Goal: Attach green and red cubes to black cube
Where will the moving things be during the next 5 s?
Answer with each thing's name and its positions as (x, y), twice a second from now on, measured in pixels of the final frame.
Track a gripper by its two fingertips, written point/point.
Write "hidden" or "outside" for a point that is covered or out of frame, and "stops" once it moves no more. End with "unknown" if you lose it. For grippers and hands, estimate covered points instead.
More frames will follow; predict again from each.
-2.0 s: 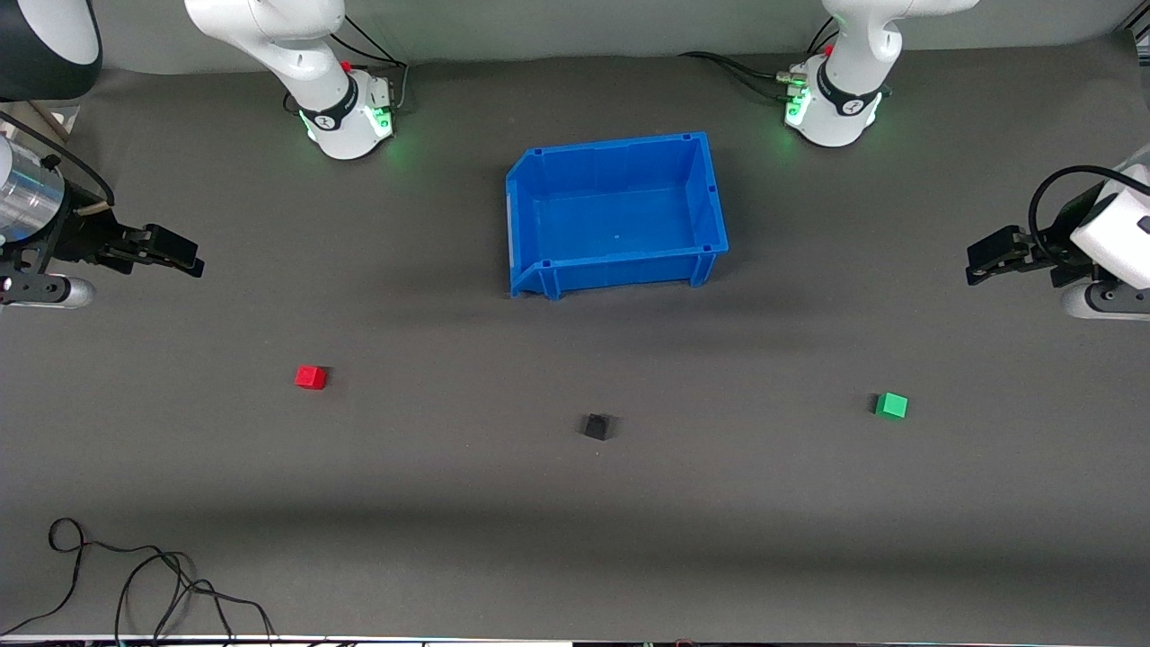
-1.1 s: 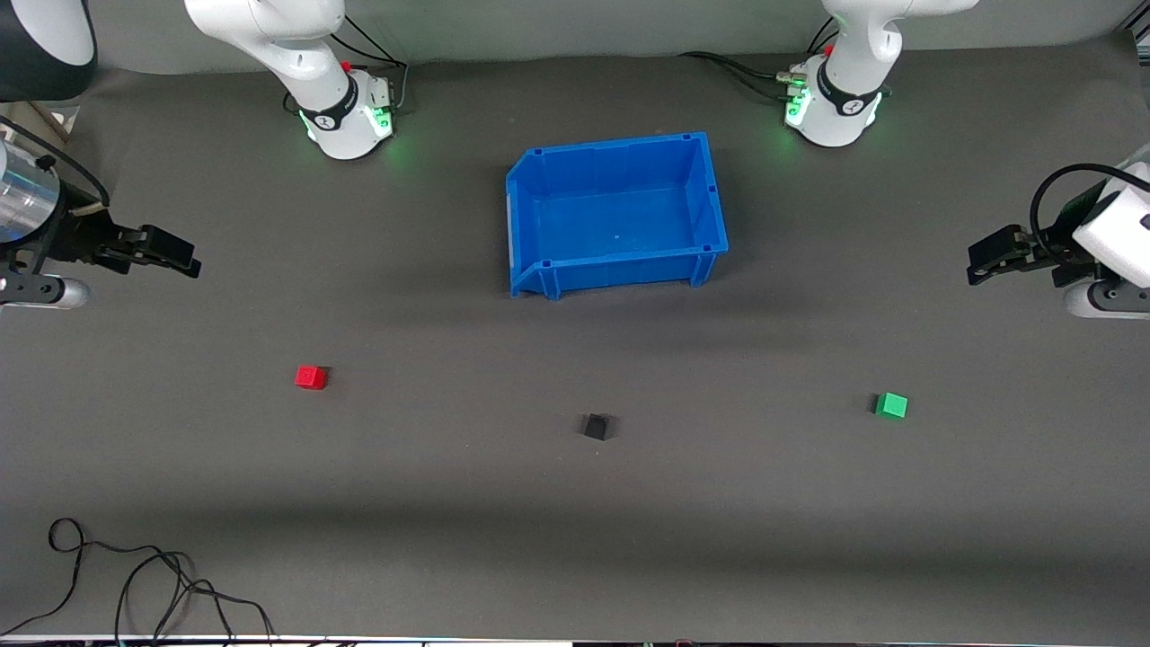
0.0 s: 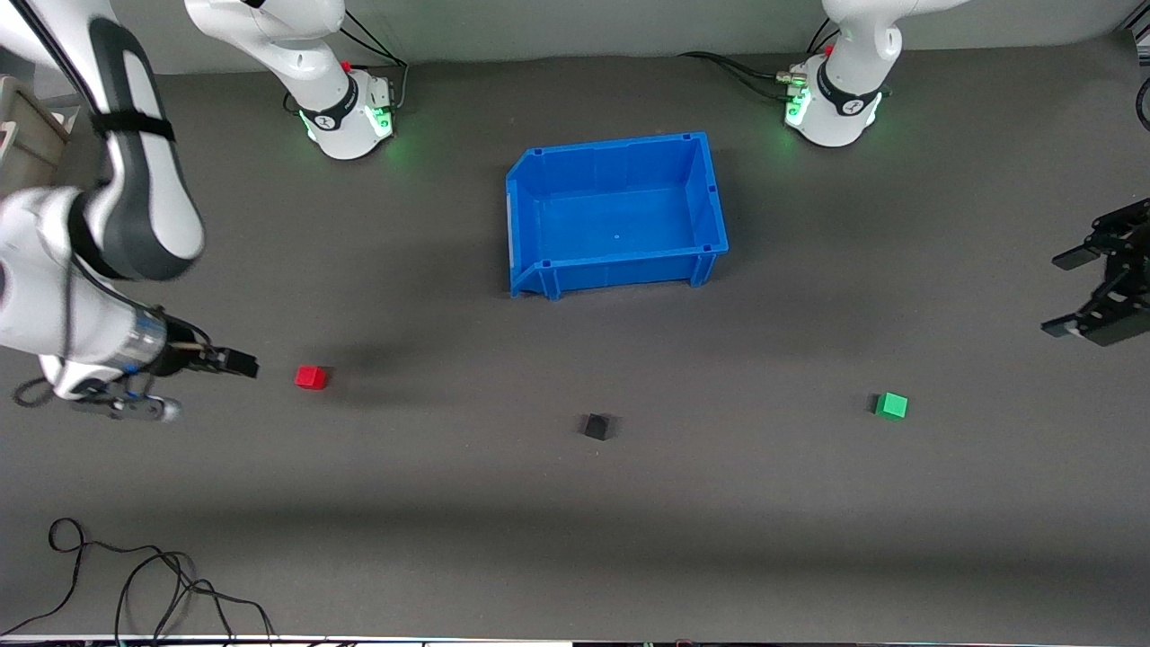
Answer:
red cube: (311, 377) (311, 377) (311, 377) (311, 377) (309, 377) (309, 377) (309, 376) (310, 376) (315, 379) (359, 384) (428, 399)
green cube: (891, 406) (891, 406) (891, 406) (891, 406) (891, 406) (891, 407) (891, 407) (893, 408) (902, 411) (869, 416) (779, 422)
robot's left gripper: (1047, 328)/(1057, 268) (1042, 357)/(1033, 290) (996, 396)/(992, 334) (953, 423)/(955, 368) (925, 440)/(927, 389) (900, 441)/(902, 393) (895, 434)/(899, 387) (890, 420)/(891, 400) (898, 422)/(899, 402) (882, 430)/(879, 407) (778, 436)/(777, 413)
robot's right gripper: (201, 364)/(253, 371) (251, 390)/(297, 397) (276, 394)/(319, 400) (285, 389)/(326, 395) (292, 389)/(325, 393) (295, 390)/(324, 394) (299, 390)/(323, 394) (303, 391)/(320, 394) (303, 391)/(321, 395) (346, 387)/(357, 400) (422, 394)/(423, 413)

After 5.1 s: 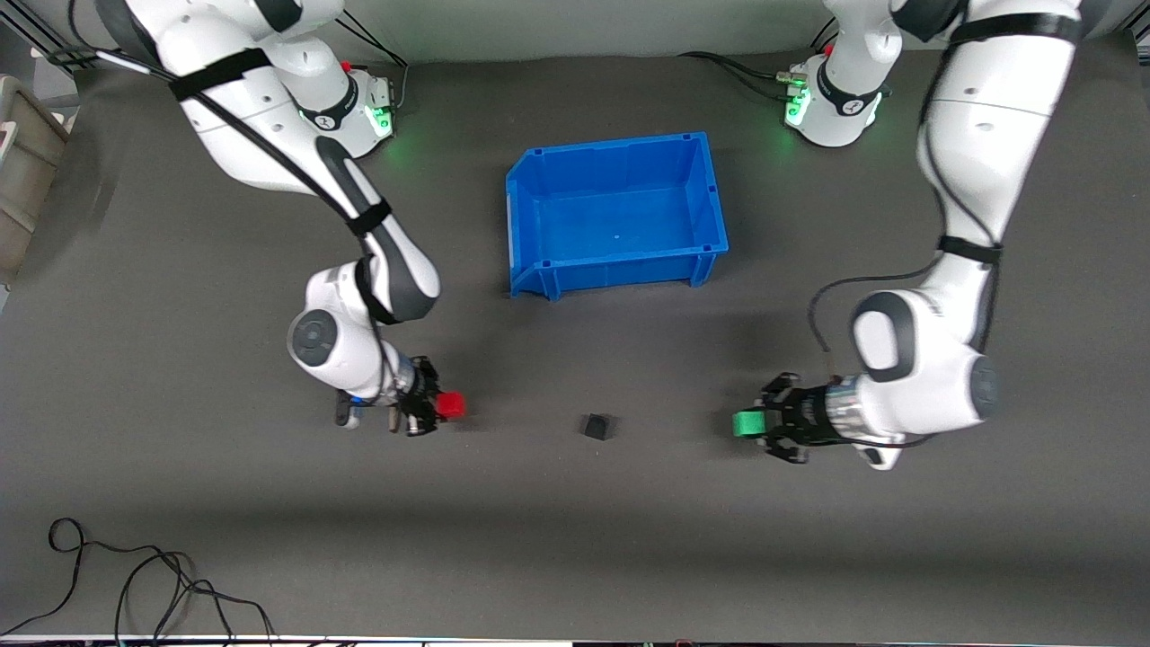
red cube: (449, 404) (512, 410) (545, 419) (559, 429) (565, 437) (571, 433) stops
green cube: (749, 424) (679, 422) (636, 426) (626, 430) stops
robot's left gripper: (750, 436)/(748, 414) (678, 435)/(676, 414) (633, 440)/(632, 419) (626, 444)/(624, 423) (616, 438)/(615, 418) (621, 446)/(617, 426) (620, 446)/(616, 422) (640, 466)/(634, 417) (732, 469)/(734, 415) (900, 429)/(918, 376) (975, 365)/(1017, 328)
robot's right gripper: (441, 400)/(441, 419) (506, 403)/(502, 422) (545, 411)/(539, 430) (553, 423)/(546, 442) (560, 430)/(553, 449) (567, 425)/(561, 444) (568, 424)/(562, 443) (568, 424)/(562, 443) (568, 417)/(555, 454) (555, 424)/(544, 470) (431, 362)/(437, 415)

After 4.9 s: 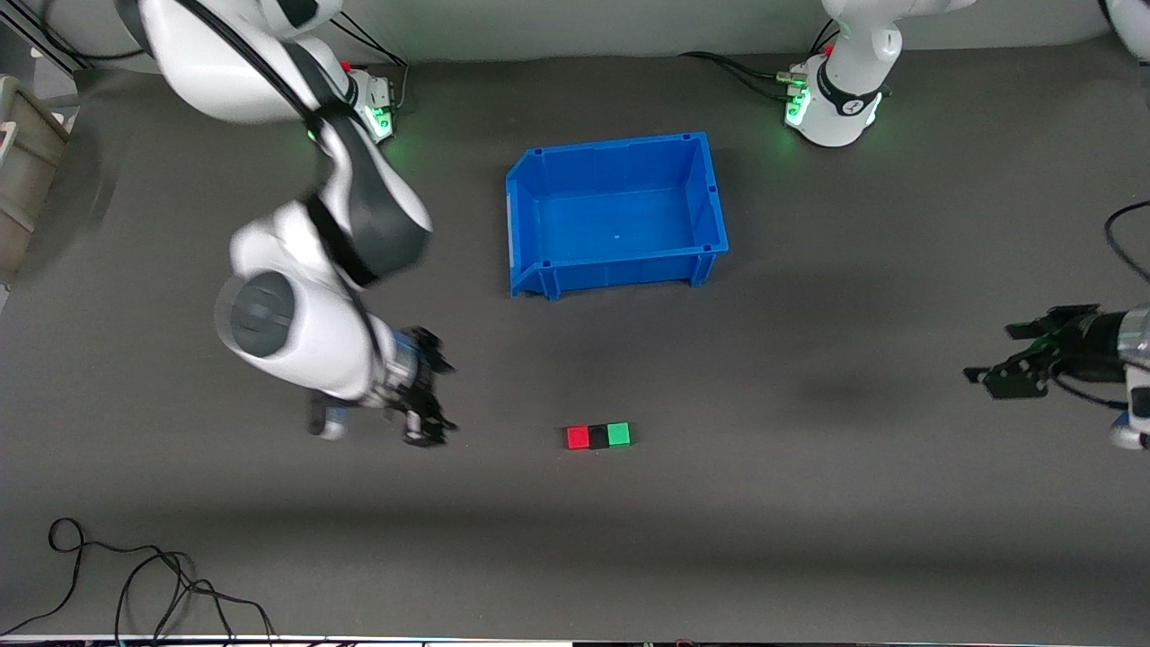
robot's left gripper: (969, 373)/(1007, 333) (986, 323)/(1055, 307) (966, 300)/(1040, 300) (971, 289)/(1047, 290) (961, 287)/(1037, 290) (970, 282)/(1046, 284) (987, 280)/(1063, 280) stops
robot's right gripper: (449, 374)/(451, 427) (281, 278)/(315, 324) (122, 253)/(174, 278) (80, 284)/(135, 297) (84, 278)/(138, 290) (94, 279)/(149, 289) (98, 278)/(153, 287) (109, 271)/(164, 279) (147, 268)/(200, 279) (138, 268)/(192, 278) (127, 270)/(181, 281)

